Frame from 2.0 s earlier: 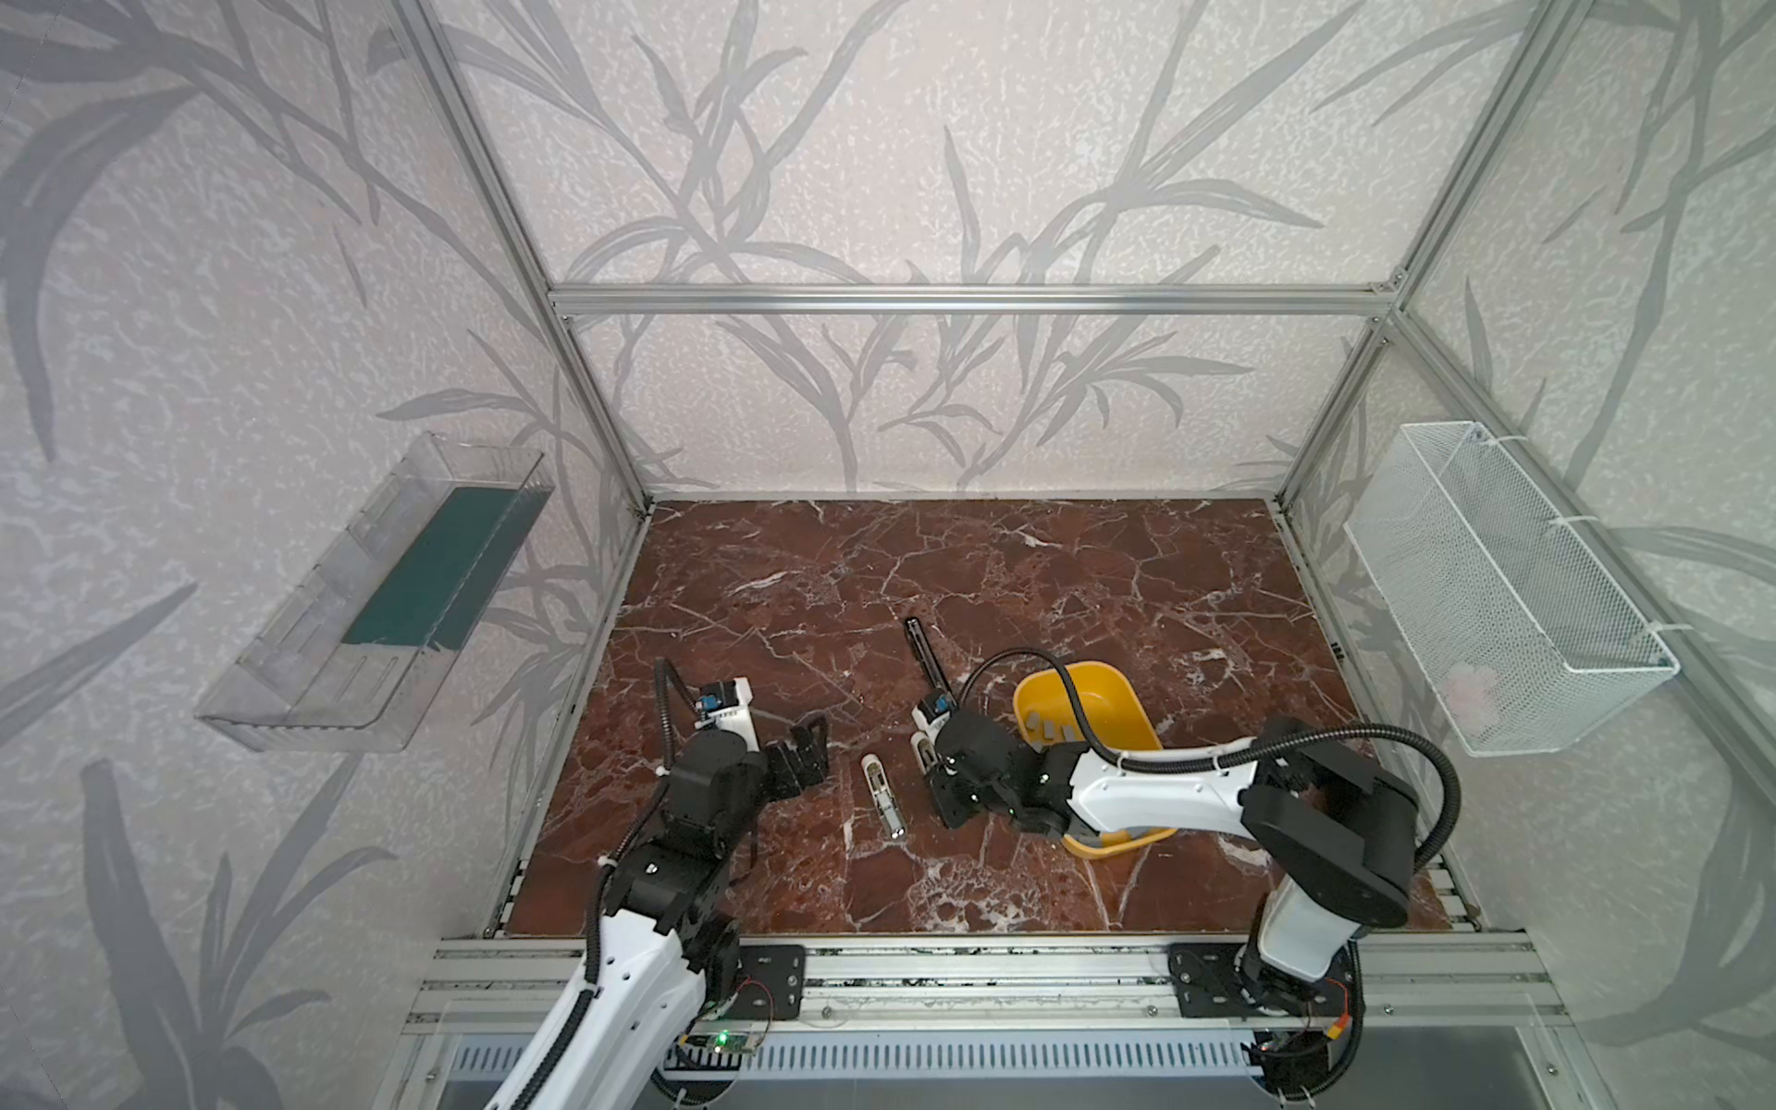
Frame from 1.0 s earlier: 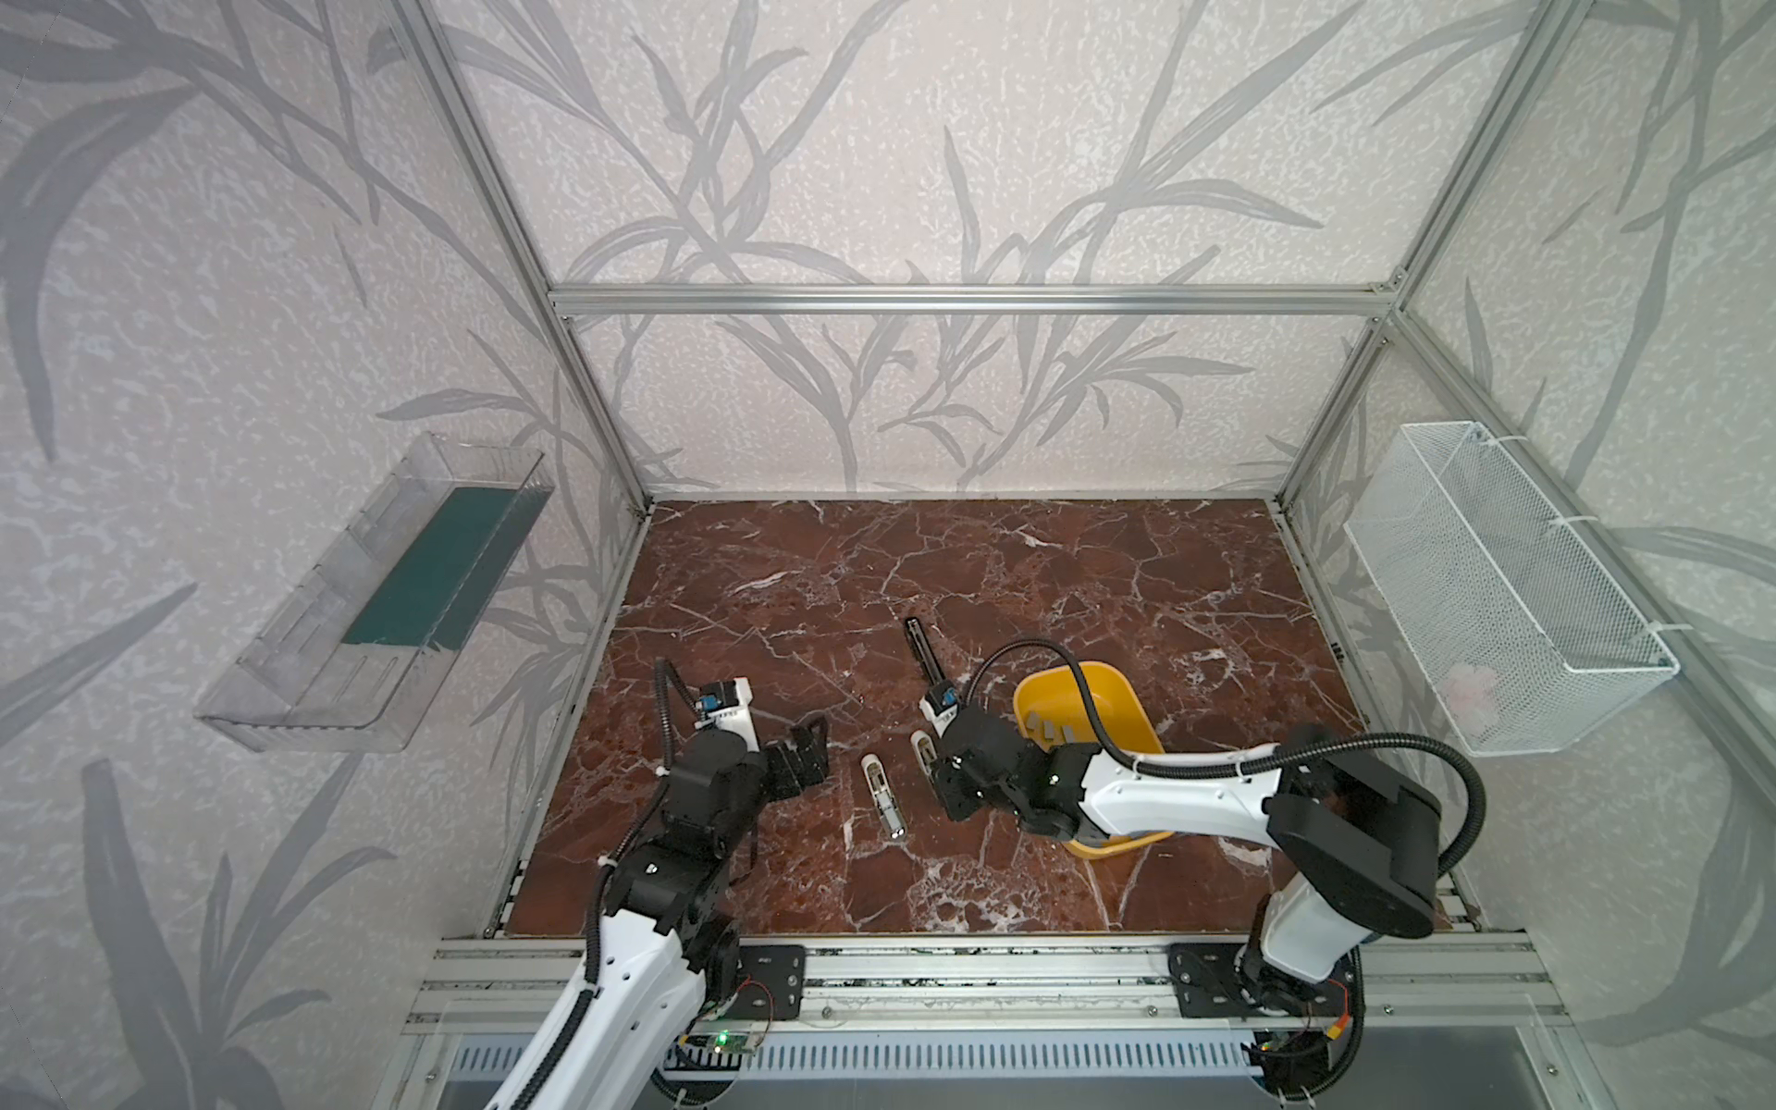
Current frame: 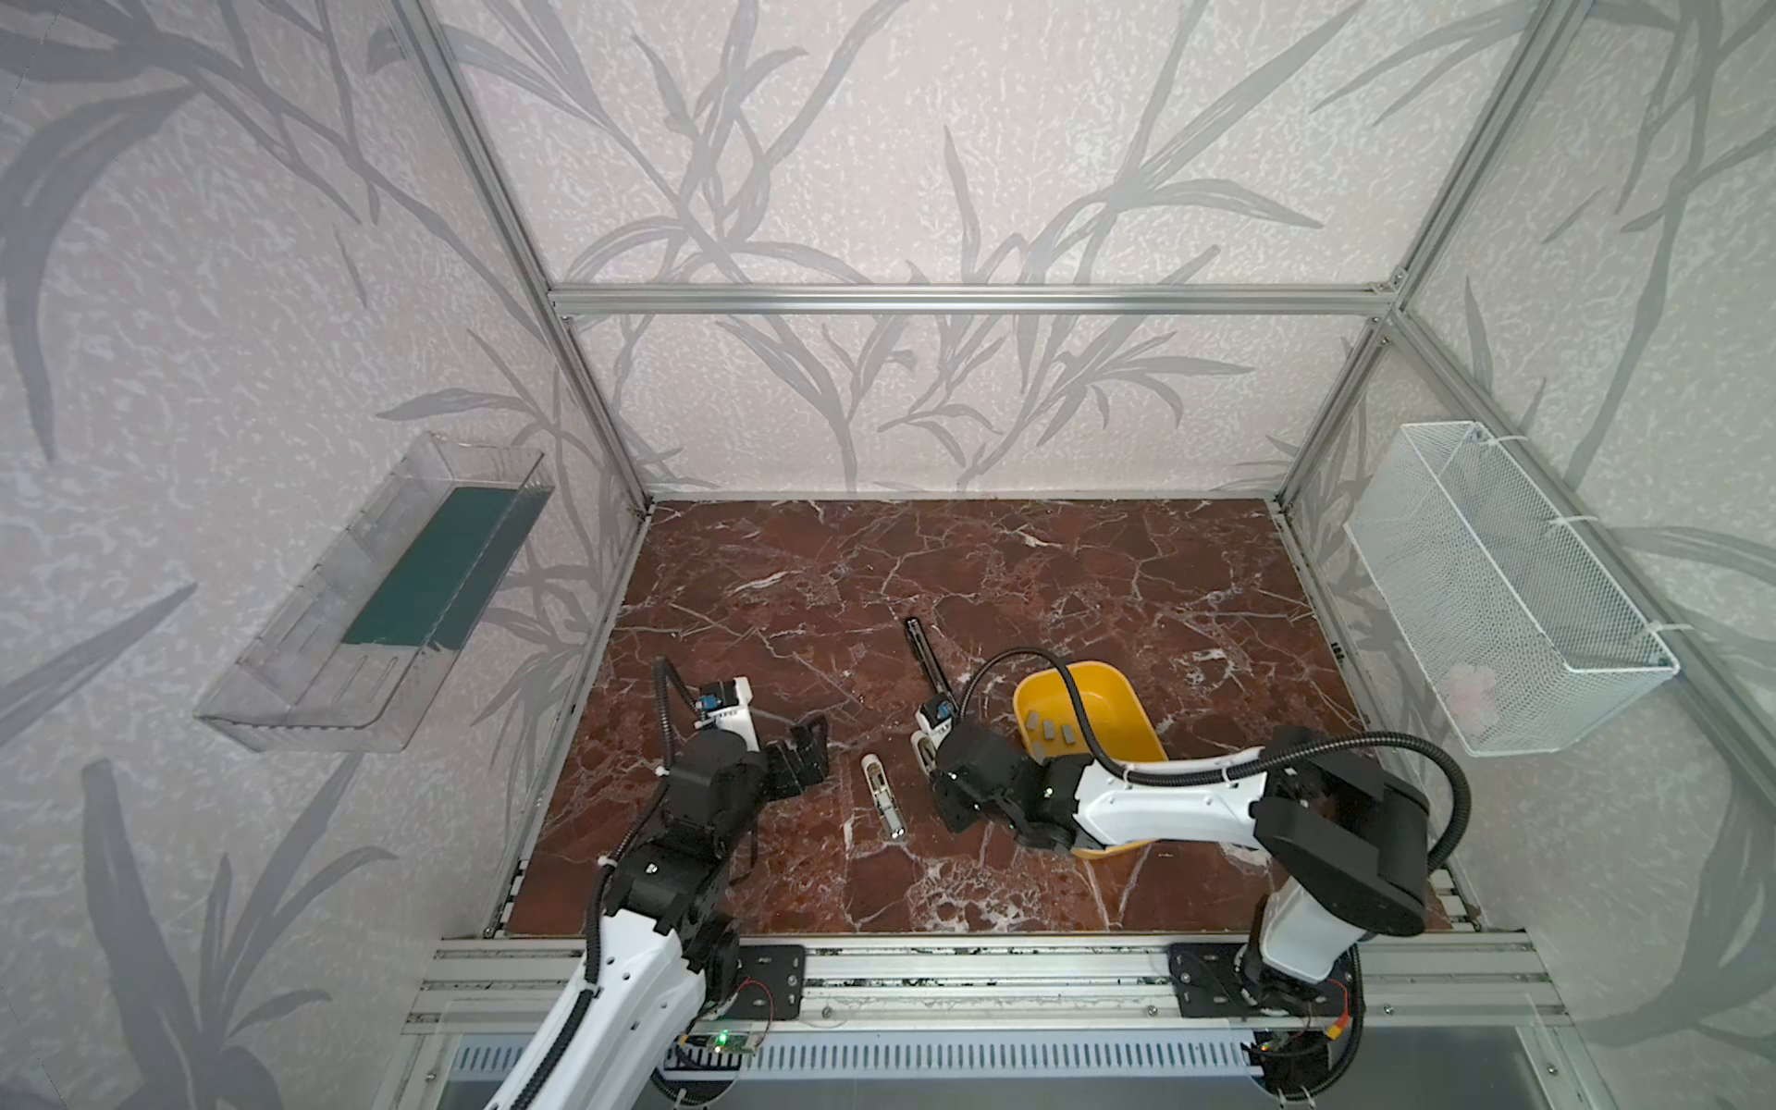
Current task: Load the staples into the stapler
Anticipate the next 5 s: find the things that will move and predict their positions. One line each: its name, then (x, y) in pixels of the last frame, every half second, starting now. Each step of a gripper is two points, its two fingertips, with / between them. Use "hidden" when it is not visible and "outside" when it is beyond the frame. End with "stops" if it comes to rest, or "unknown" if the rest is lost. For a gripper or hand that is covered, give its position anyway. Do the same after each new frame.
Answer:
robot's right gripper: (933, 777)/(939, 772) (935, 780)/(940, 776) (941, 794)/(947, 789) (937, 802)/(949, 793) (942, 777)/(963, 762) (1095, 714)/(1130, 708) (1097, 764)/(1125, 761) (1086, 747)/(1110, 745) (1047, 720)/(1071, 717) (1054, 720)/(1074, 717) (1062, 724)/(1078, 722)

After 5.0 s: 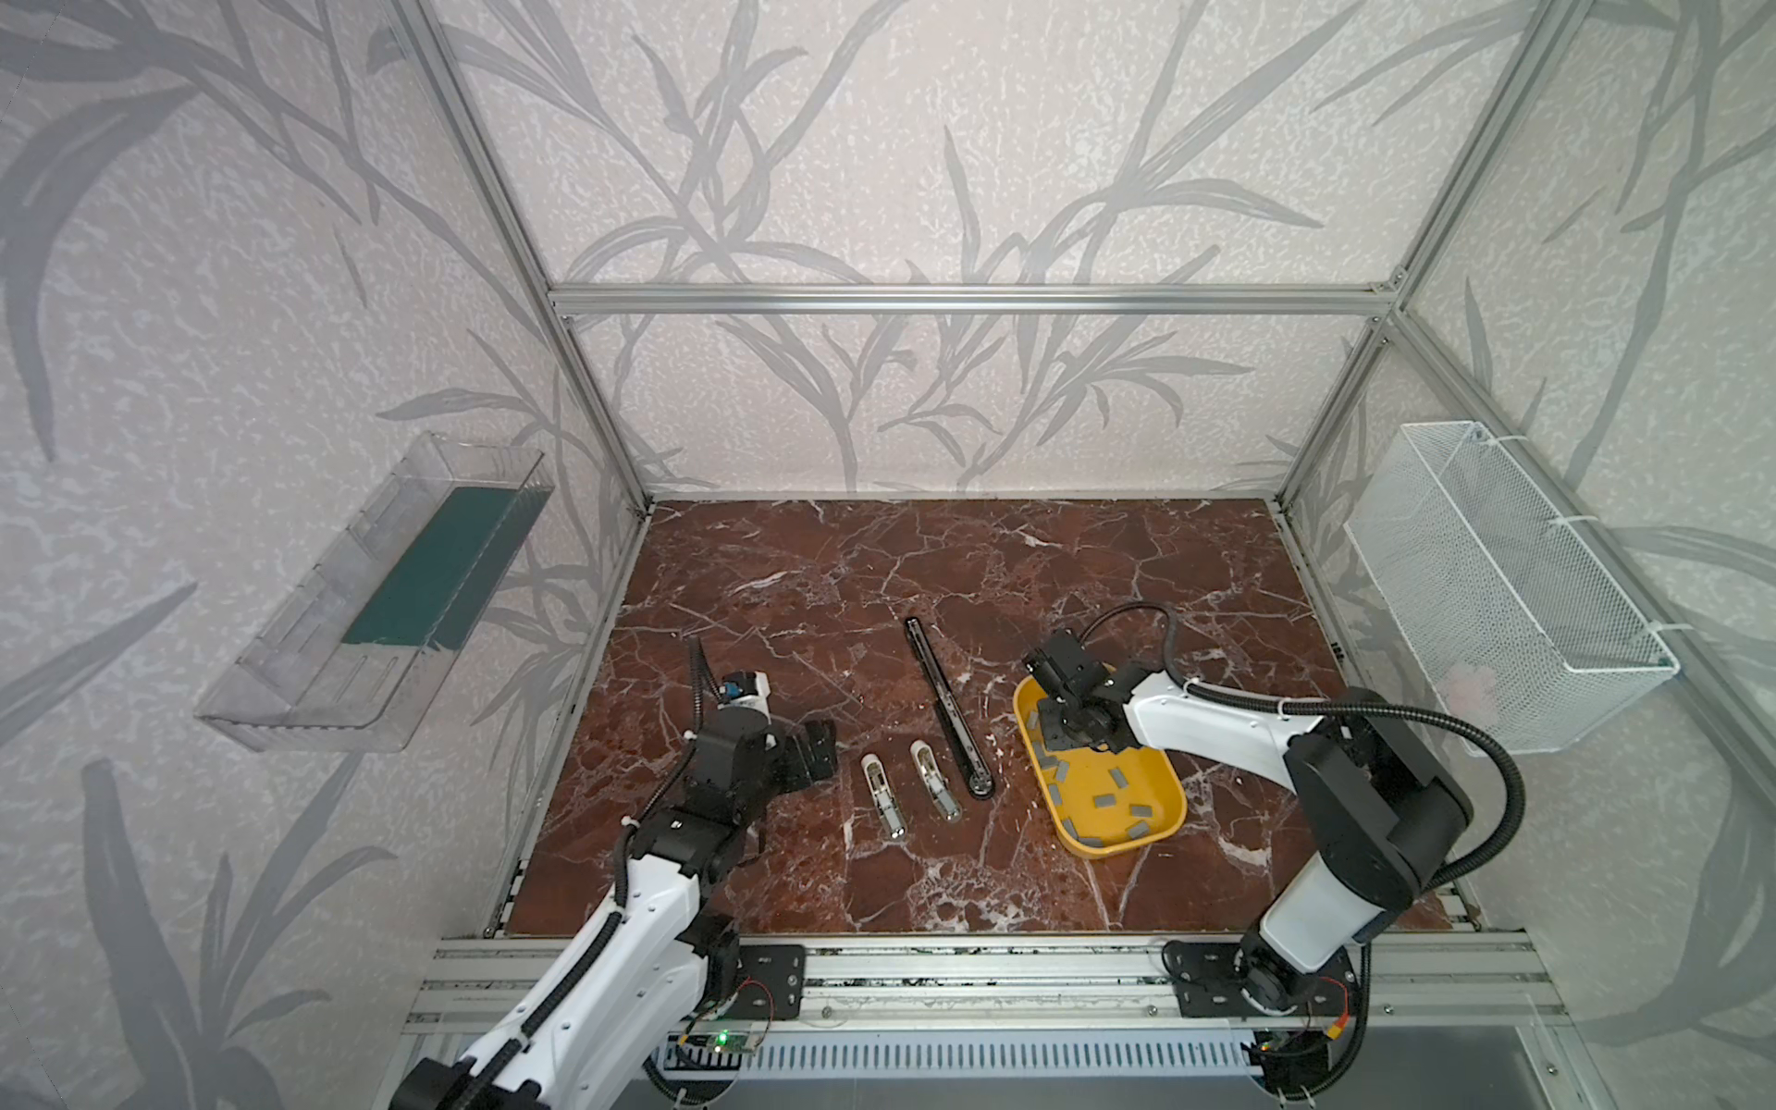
robot's right gripper: (1062, 724)/(1078, 722) (1061, 730)/(1075, 728) (1063, 731)/(1071, 730) (1070, 704)/(1077, 703) (1020, 719)/(1026, 715) (965, 743)/(971, 739) (951, 770)/(957, 765) (961, 755)/(967, 750) stops

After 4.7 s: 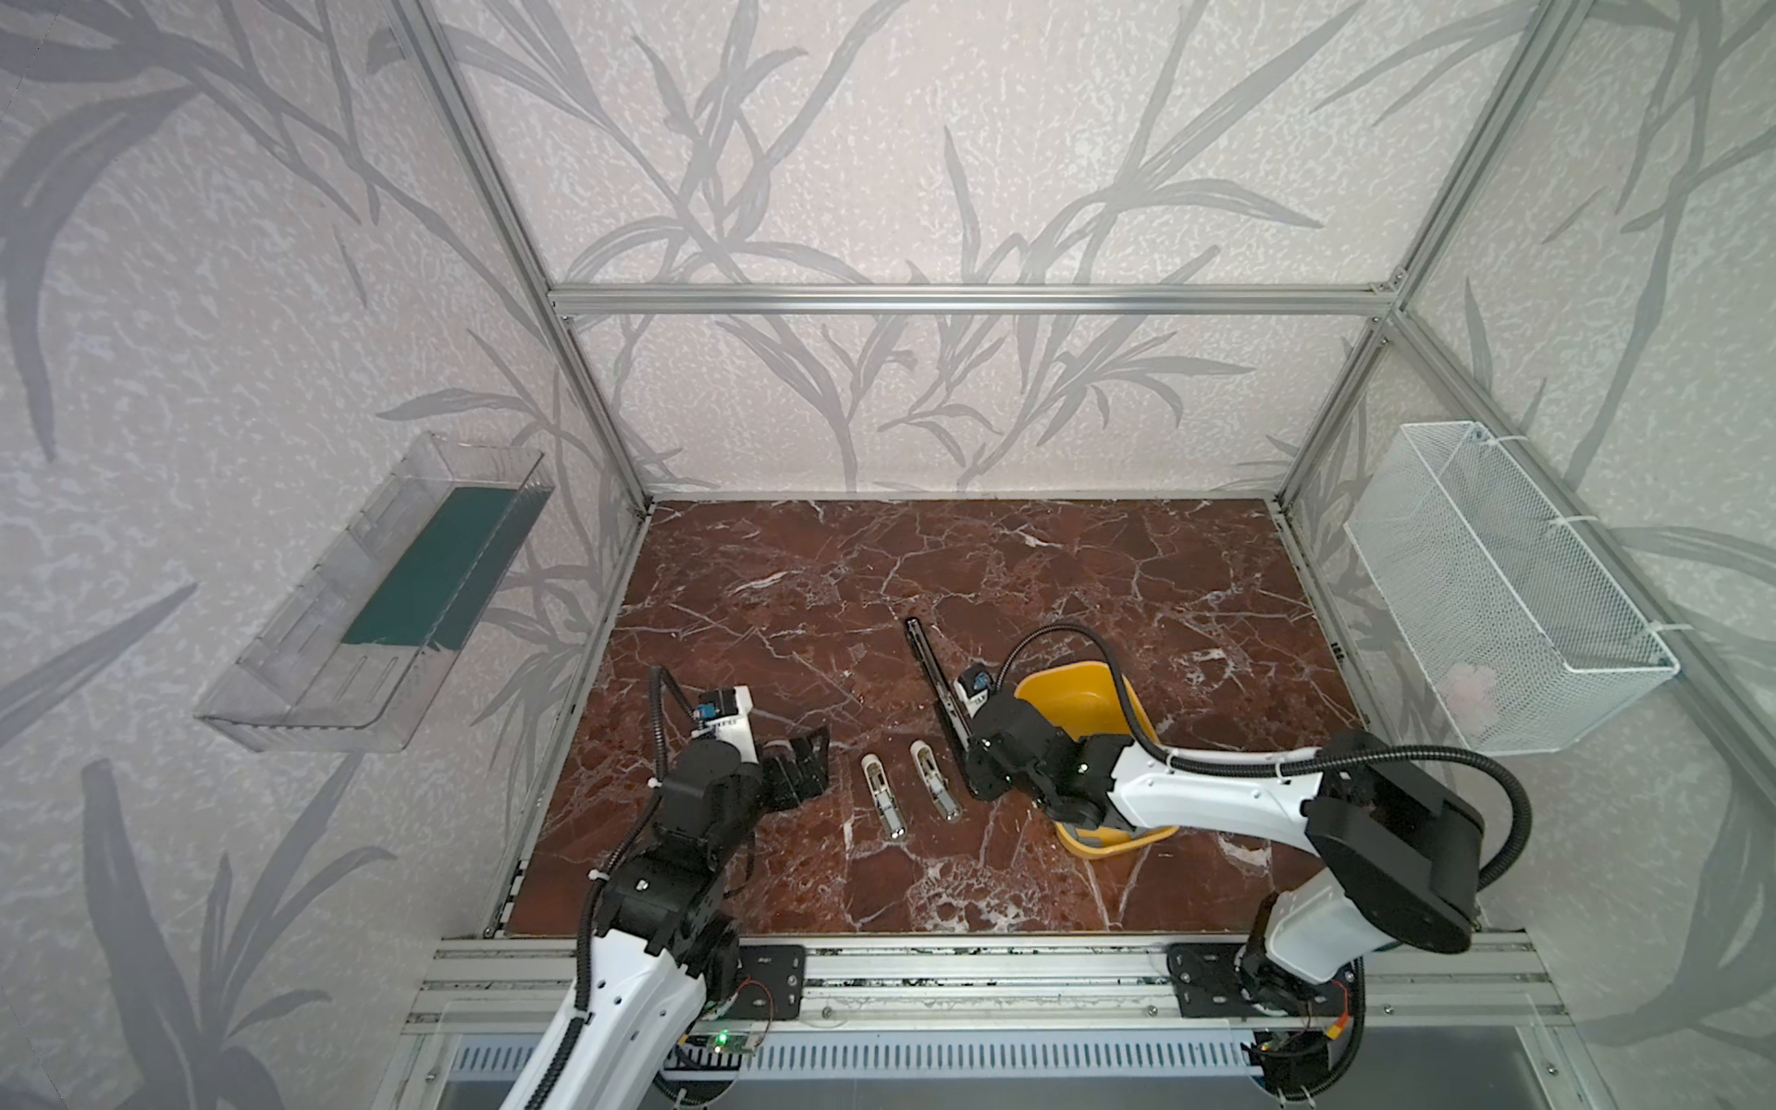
robot's left gripper: (764, 746)/(826, 732) (764, 745)/(826, 732) (764, 745)/(826, 731) (764, 745)/(826, 731) (764, 745)/(826, 731) (764, 745)/(826, 731) (775, 737)/(835, 724) (783, 717)/(840, 714) (787, 738)/(842, 730) (795, 744)/(844, 731) (802, 741)/(840, 730)
robot's right gripper: (971, 741)/(977, 738) (965, 743)/(971, 739) (965, 744)/(971, 740) (965, 746)/(971, 743) (974, 755)/(981, 751) (976, 764)/(989, 756) (972, 790)/(996, 772) (932, 902)/(958, 869) (905, 888)/(937, 857) (882, 852)/(912, 828) (884, 837)/(903, 823)

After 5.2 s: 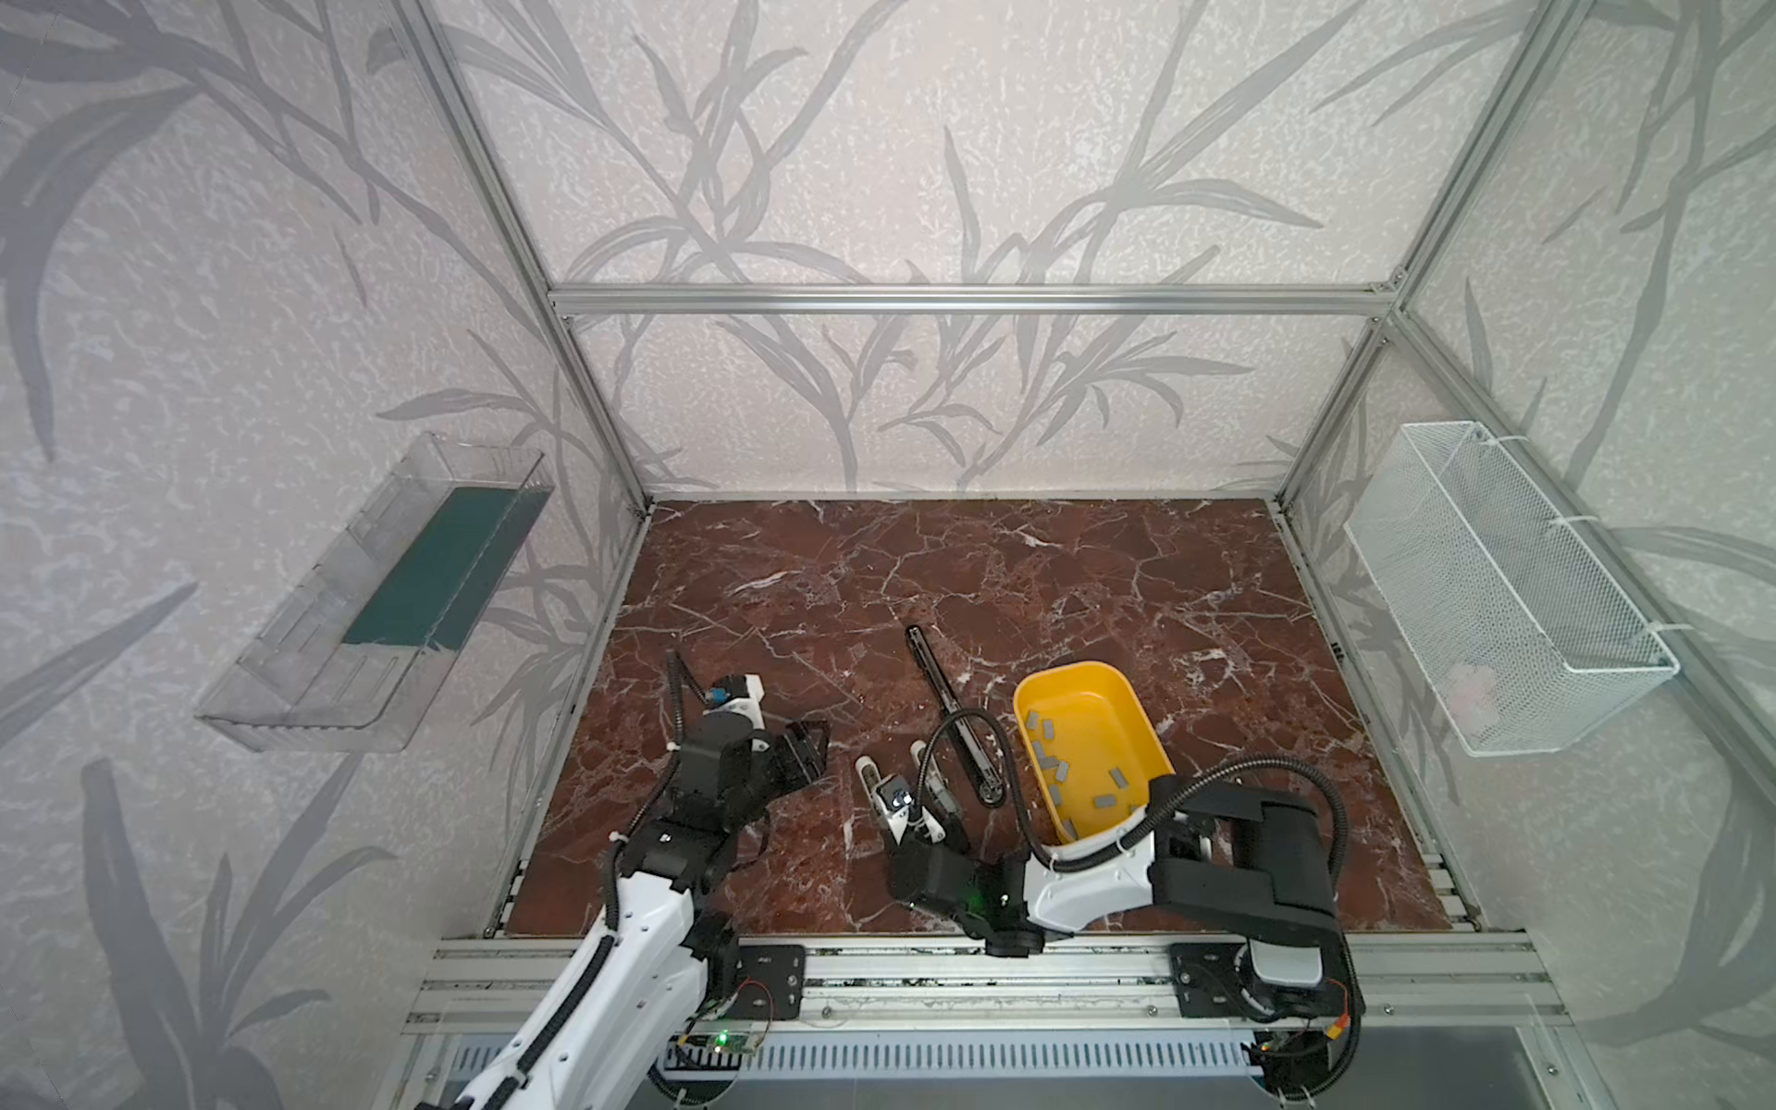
robot's left gripper: (794, 739)/(827, 725) (781, 749)/(817, 728) (806, 757)/(837, 739) (843, 769)/(872, 758) (854, 788)/(884, 781) stops

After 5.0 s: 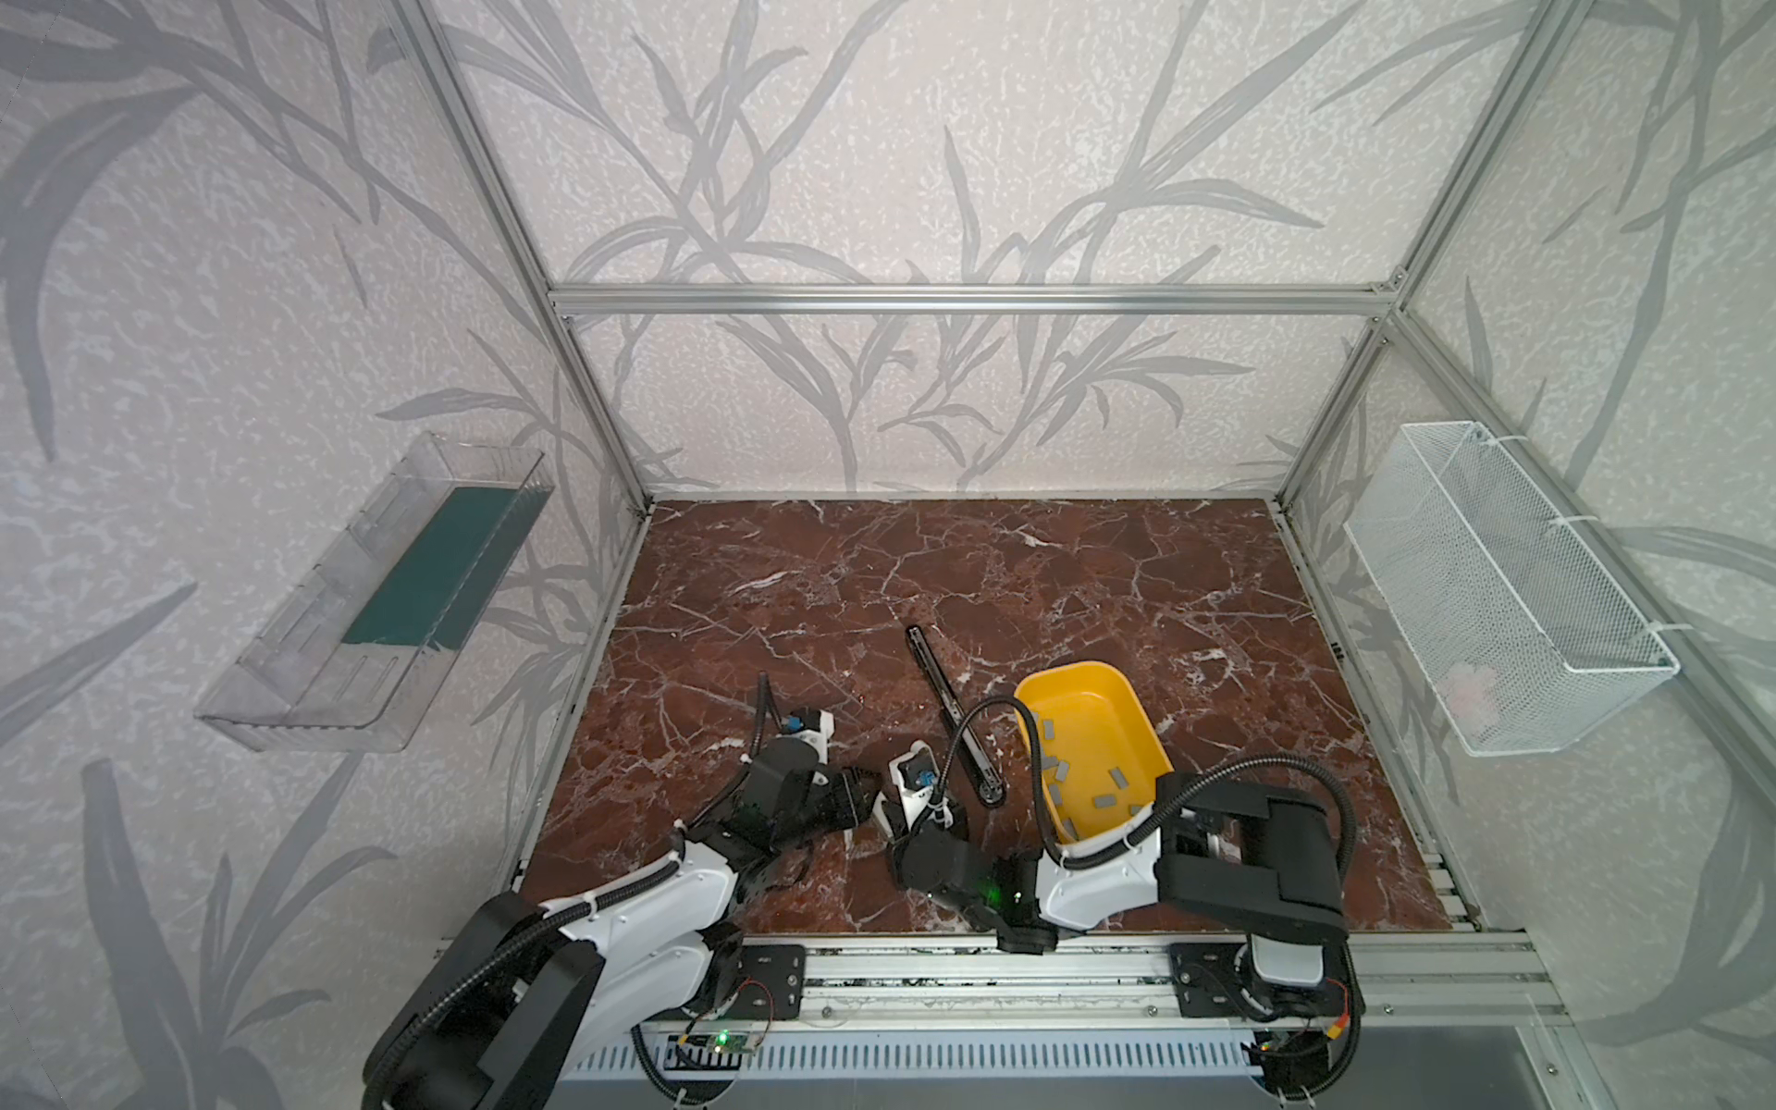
small beige stapler: (885, 813) (881, 809) (880, 808) (878, 807) (857, 802) stops
robot's left gripper: (860, 785)/(883, 780) (845, 779)/(873, 773) (807, 724)/(846, 713) (758, 731)/(808, 717) (748, 738)/(800, 724) (749, 742)/(802, 728) (814, 728)/(853, 723) (869, 729)/(905, 730) (886, 748)/(921, 749) stops
robot's right gripper: (885, 813)/(892, 809) (880, 820)/(903, 804) (868, 843)/(916, 801) (883, 857)/(924, 824) (842, 813)/(865, 800) (831, 820)/(868, 799) (925, 836)/(963, 809) (983, 845)/(1021, 822) (979, 856)/(1018, 826) (935, 857)/(972, 827) (926, 835)/(966, 809)

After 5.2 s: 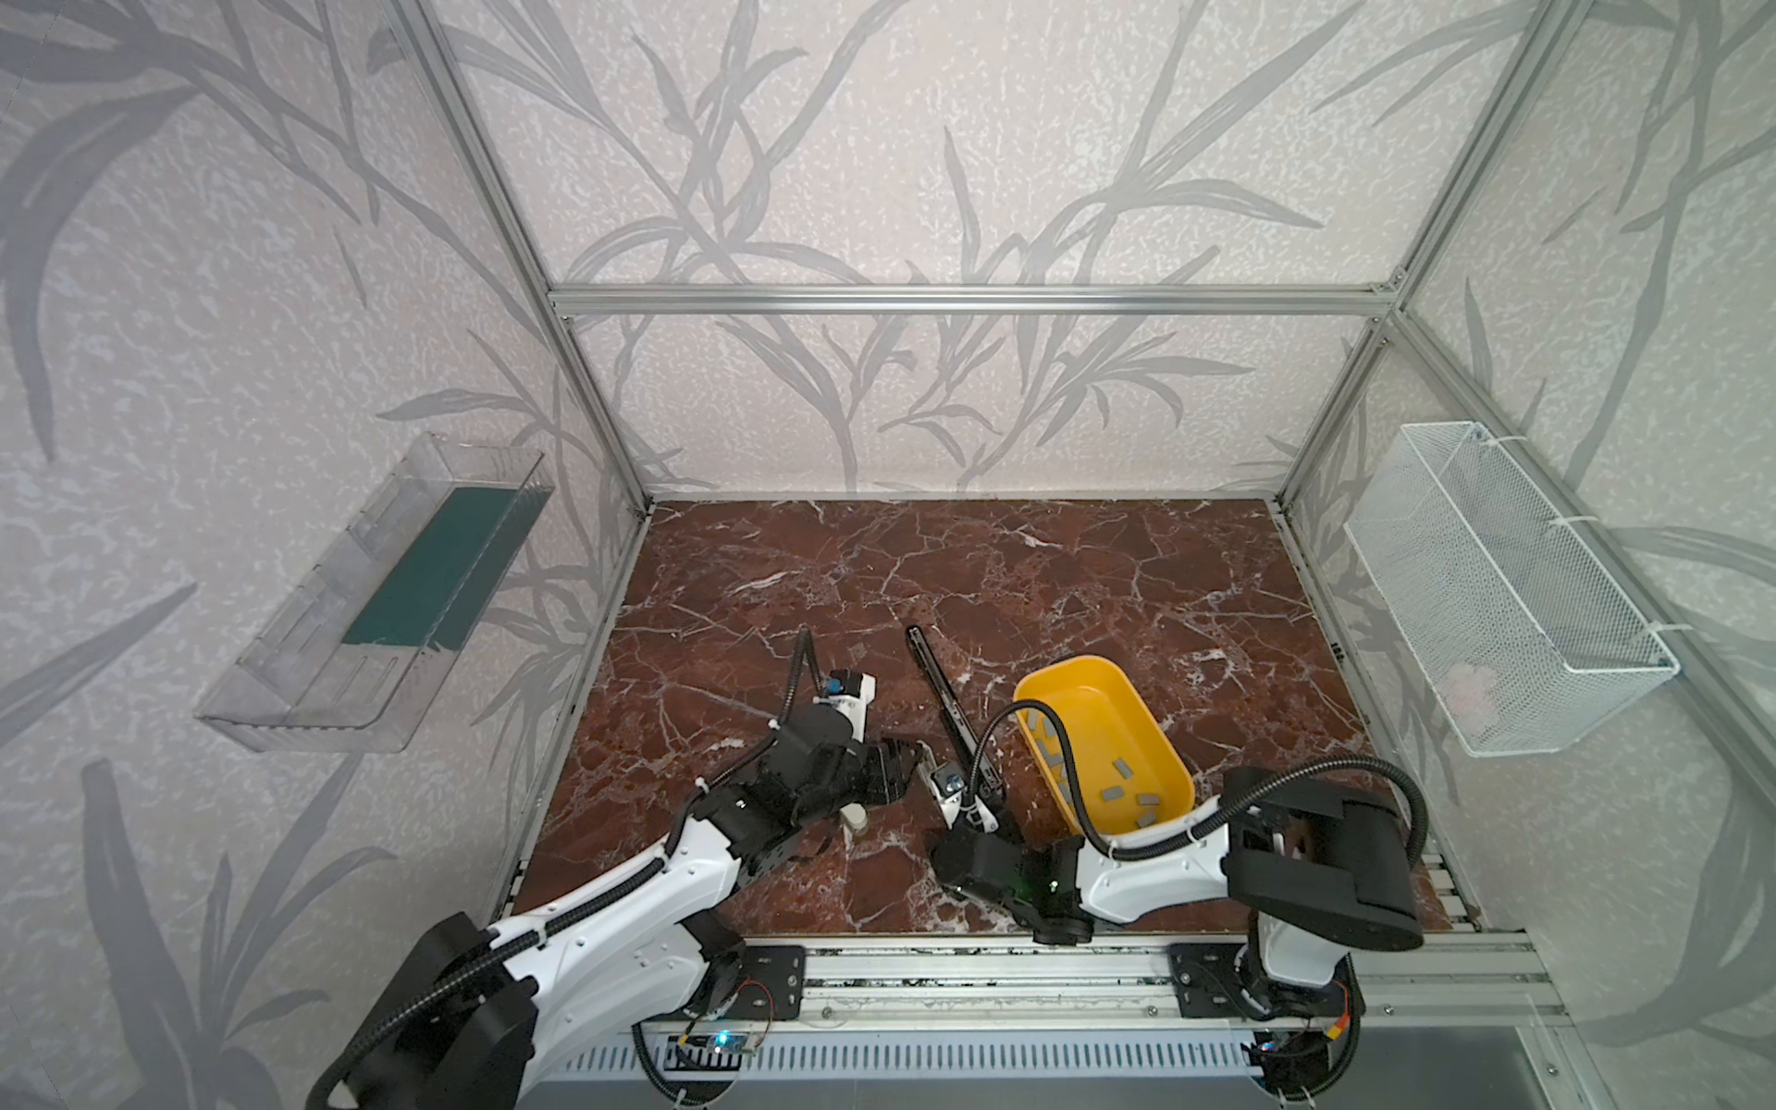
robot's left gripper: (890, 748)/(922, 749) (894, 748)/(924, 748) (895, 746)/(924, 746) (872, 742)/(900, 740) (870, 754)/(898, 753) (910, 766)/(933, 771) (924, 783)/(947, 794) (928, 780)/(950, 791) (914, 773)/(945, 788) (889, 763)/(924, 775) (891, 764)/(924, 775)
robot's right gripper: (928, 833)/(968, 808) (933, 826)/(962, 806) (934, 813)/(952, 801) (934, 812)/(950, 801) (931, 815)/(947, 804) (928, 815)/(943, 804) (926, 813)/(942, 803) (931, 811)/(947, 801) (924, 820)/(951, 803) (943, 826)/(969, 805) (952, 789)/(966, 779)

